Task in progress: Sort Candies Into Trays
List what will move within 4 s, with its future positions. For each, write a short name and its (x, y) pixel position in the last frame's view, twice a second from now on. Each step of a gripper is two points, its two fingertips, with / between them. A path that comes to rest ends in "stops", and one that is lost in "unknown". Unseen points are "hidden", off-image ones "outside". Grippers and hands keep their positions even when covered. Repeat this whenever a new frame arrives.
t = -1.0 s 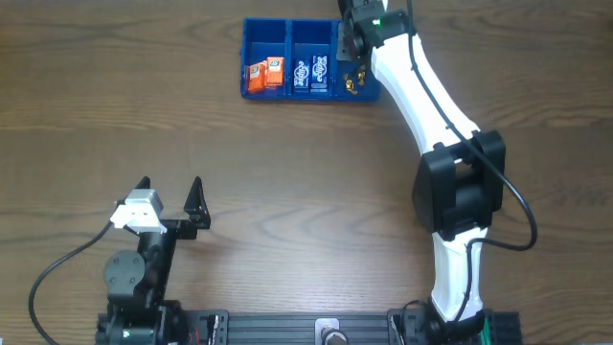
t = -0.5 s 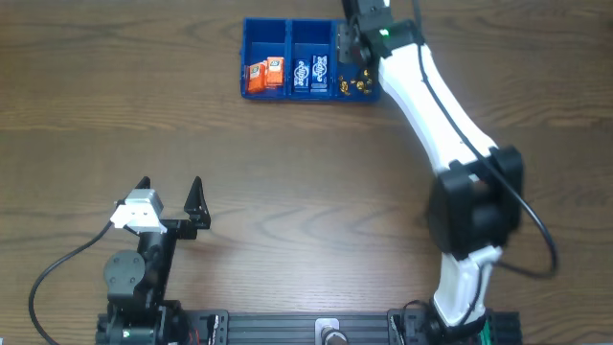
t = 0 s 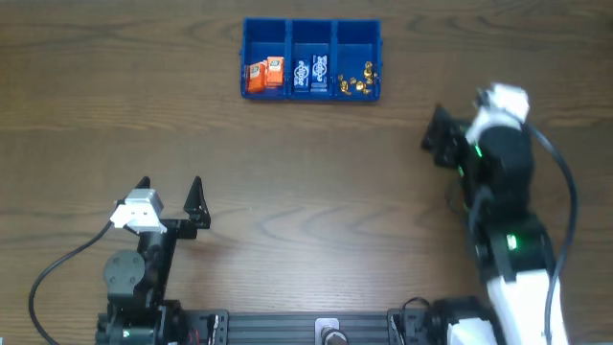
robot's right gripper: (437, 102)/(489, 113) (440, 168)/(492, 177) (431, 173)/(485, 174) (420, 176)/(474, 172) stops

